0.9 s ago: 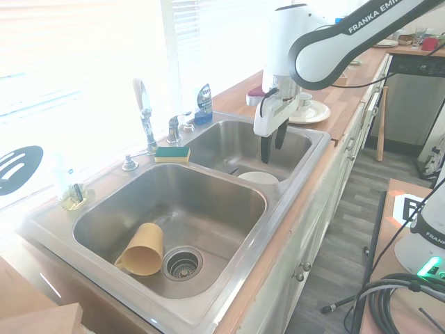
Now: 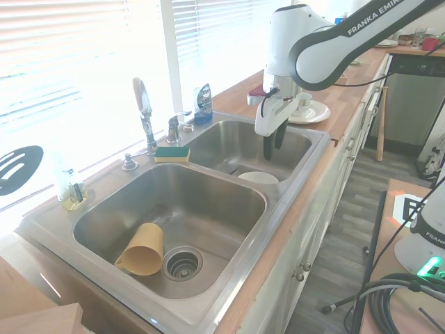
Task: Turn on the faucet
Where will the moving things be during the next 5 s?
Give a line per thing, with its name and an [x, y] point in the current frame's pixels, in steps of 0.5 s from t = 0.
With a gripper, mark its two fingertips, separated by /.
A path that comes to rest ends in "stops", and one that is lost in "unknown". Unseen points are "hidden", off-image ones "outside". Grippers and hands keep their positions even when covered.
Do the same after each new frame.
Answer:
gripper: [280, 147]/[269, 160] [277, 150]/[272, 156] [271, 150]/[270, 151] [232, 140]/[232, 140] [199, 125]/[199, 125] [191, 124]/[191, 124] [180, 116]/[180, 116] [179, 109]/[179, 109] [193, 125]/[193, 125] [209, 134]/[209, 134] [240, 134]/[240, 134]

